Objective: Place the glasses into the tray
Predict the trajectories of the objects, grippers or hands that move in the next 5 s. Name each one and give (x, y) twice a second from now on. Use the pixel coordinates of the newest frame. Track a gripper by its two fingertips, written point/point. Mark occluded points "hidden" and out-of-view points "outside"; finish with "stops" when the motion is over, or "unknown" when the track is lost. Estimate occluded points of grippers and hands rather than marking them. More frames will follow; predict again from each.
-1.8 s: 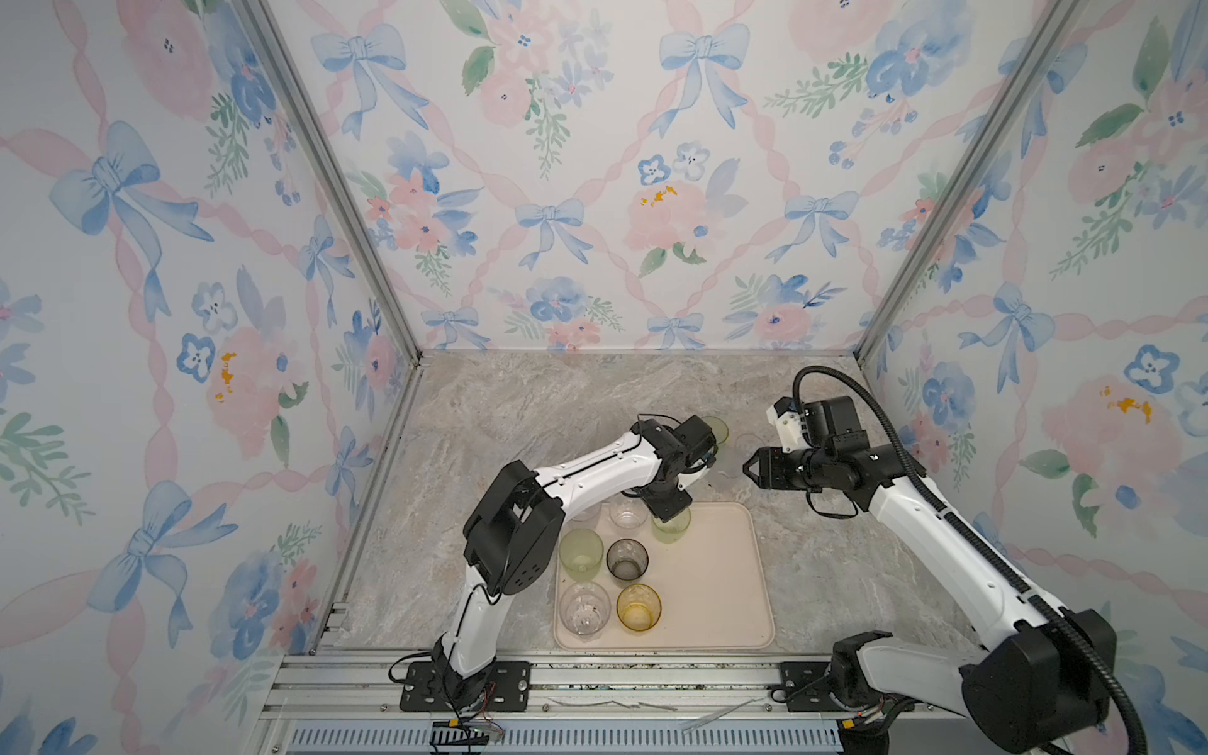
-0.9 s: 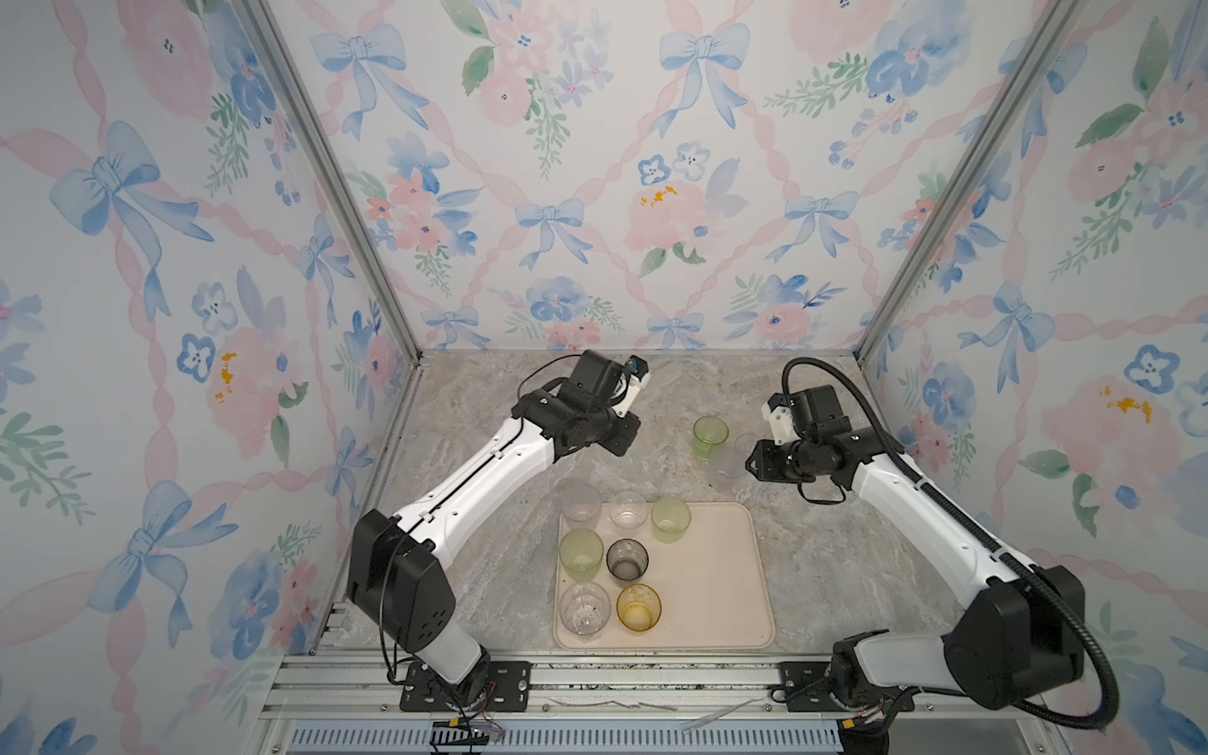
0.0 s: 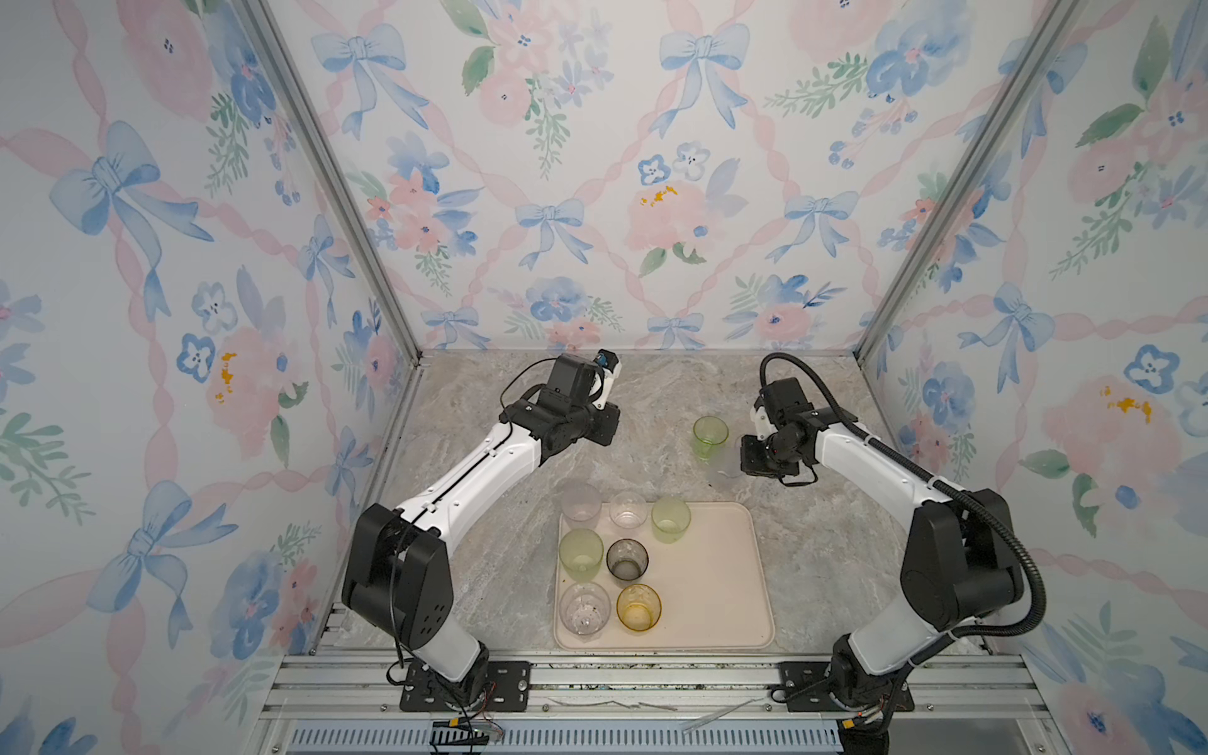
clear glass: (717, 470) (717, 470) (717, 470) (715, 500) (710, 547) (685, 565) (673, 563) stops
robot's left gripper: (606, 413)/(618, 418) (603, 413)/(615, 417) (602, 414)/(613, 418) (595, 417)/(606, 421) (593, 419)/(605, 422) (592, 420)/(604, 423) (588, 422)/(600, 425) stops
robot's right gripper: (741, 467)/(751, 469) (737, 469)/(745, 470) (739, 470)/(740, 470) (748, 471)/(750, 471) (727, 539)/(728, 538) (699, 554)/(700, 553) (687, 550)/(689, 549) (685, 551)/(691, 548) (683, 552)/(698, 543) (693, 537)/(712, 527) (726, 480)/(747, 475)

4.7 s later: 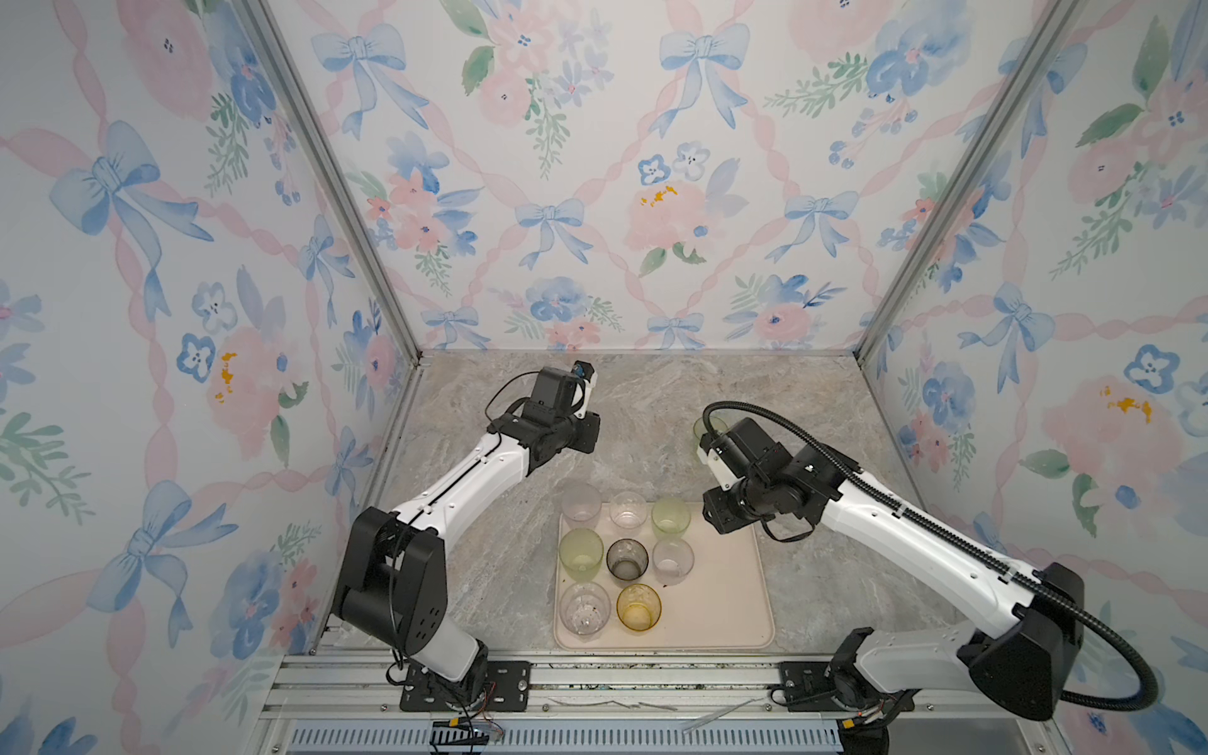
bright green glass: (710, 438) (710, 438) (710, 438) (710, 438) (710, 438) (706, 436) (703, 433) (716, 441) (728, 509) (721, 596) (694, 604)
robot's right gripper: (706, 515)/(725, 507) (733, 460)/(754, 457) (734, 432)/(749, 431) (723, 417)/(734, 416) (722, 422)/(730, 420) (718, 428)/(724, 427) (718, 426)/(719, 426) (731, 412)/(732, 411) (752, 504)/(753, 504) (737, 585)/(738, 584) (707, 596)/(708, 595)

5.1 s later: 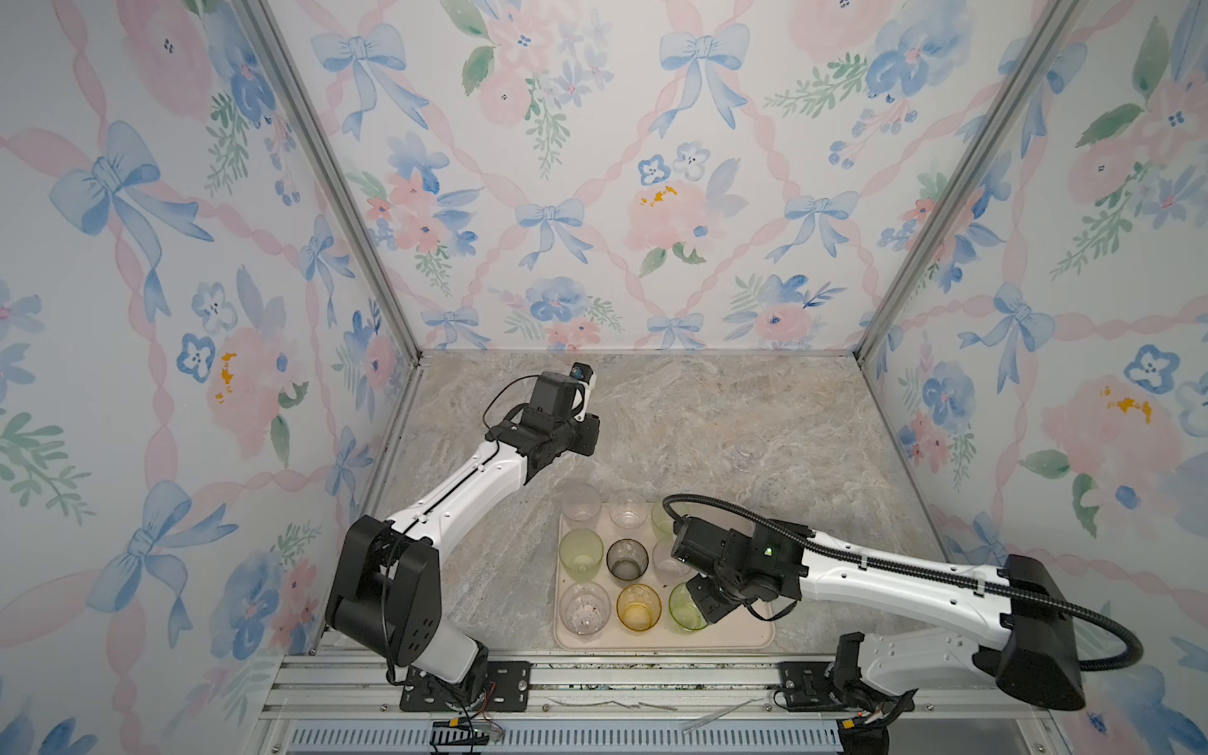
small clear glass: (749, 447) (749, 447) (749, 447) (749, 447) (749, 447) (749, 447) (749, 447) (749, 447) (749, 447) (746, 452) (734, 470)
robot's left gripper: (582, 422)/(598, 426) (582, 423)/(597, 427) (580, 424)/(596, 429) (580, 425)/(597, 429) (637, 418)/(650, 424) (648, 431)/(661, 437) (607, 427)/(620, 432) (599, 424)/(612, 429) (596, 425)/(609, 429) (592, 426)/(605, 430) (587, 423)/(600, 427)
robot's right gripper: (705, 597)/(706, 596) (698, 598)/(699, 597) (695, 596)/(699, 593) (701, 589)/(716, 579) (780, 495)/(802, 495) (774, 451)/(787, 452) (763, 441)/(772, 442) (762, 447)/(769, 448) (759, 446)/(762, 446) (760, 443)/(761, 444) (749, 460)/(751, 460)

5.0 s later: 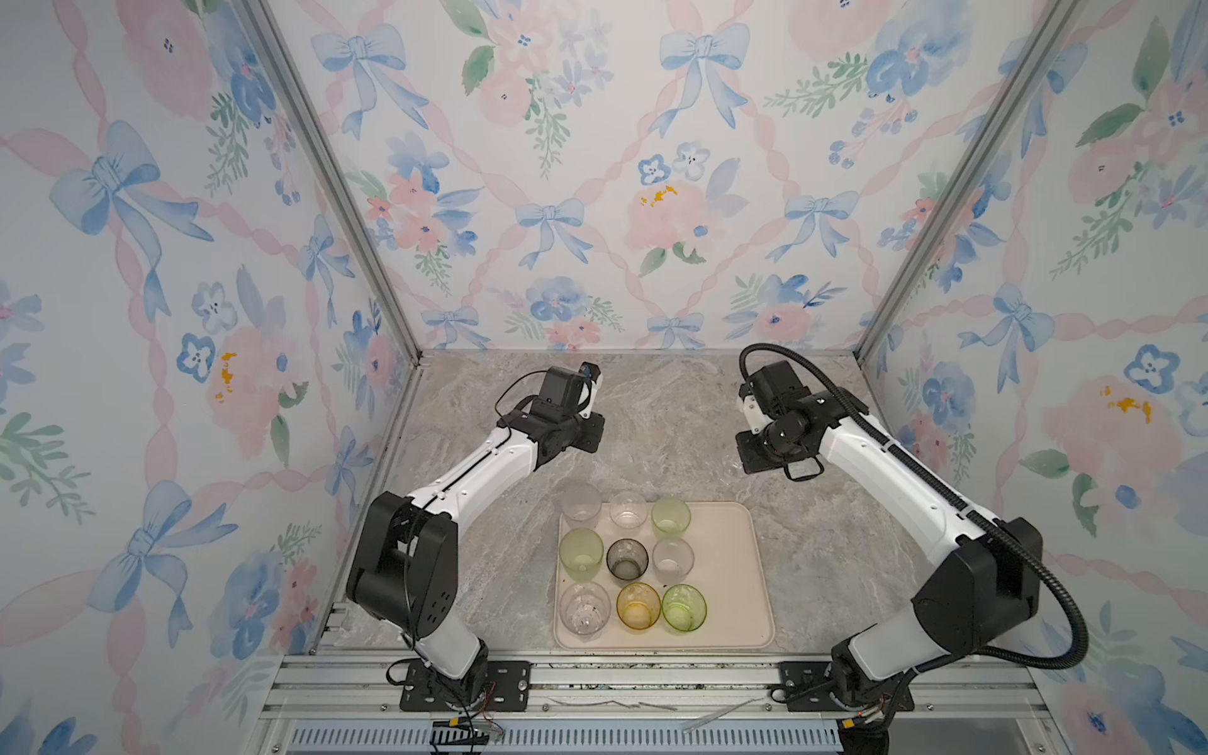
small clear glass: (734, 470) (716, 513) (711, 518) stops
robot's left gripper: (587, 423)/(600, 427) (585, 420)/(598, 424) (582, 420)/(596, 423) (581, 421)/(594, 425) (578, 421)/(592, 424) (568, 422)/(584, 426) (534, 423)/(553, 425) (465, 436)/(513, 428) (462, 469)/(509, 465) (468, 466)/(514, 464) (469, 460)/(516, 458)
robot's right gripper: (749, 460)/(751, 460) (735, 506)/(736, 505) (723, 511)/(725, 511) (722, 516)/(723, 515) (717, 518)/(727, 514) (718, 499)/(736, 493) (771, 458)/(796, 457) (793, 449)/(823, 455) (797, 440)/(827, 447) (809, 465)/(843, 473) (802, 458)/(836, 465)

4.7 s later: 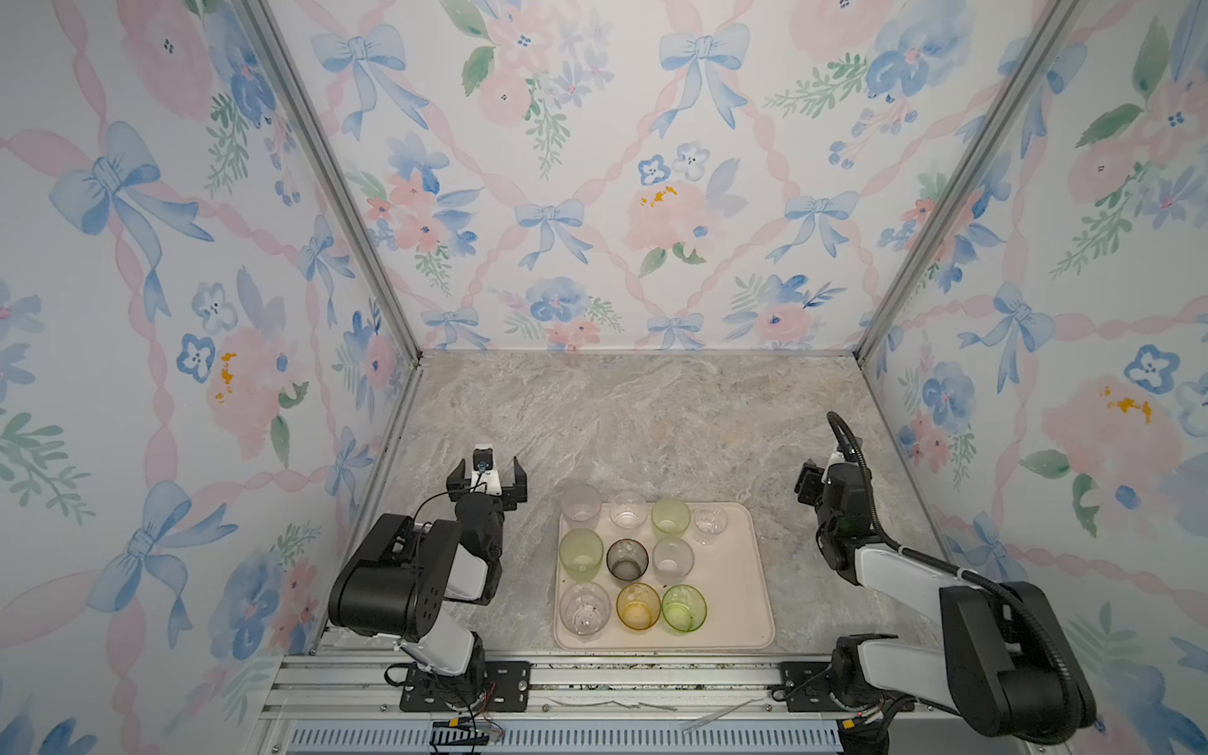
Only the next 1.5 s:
robot's right gripper: (810, 462)/(844, 471) (795, 455)/(830, 460) stops

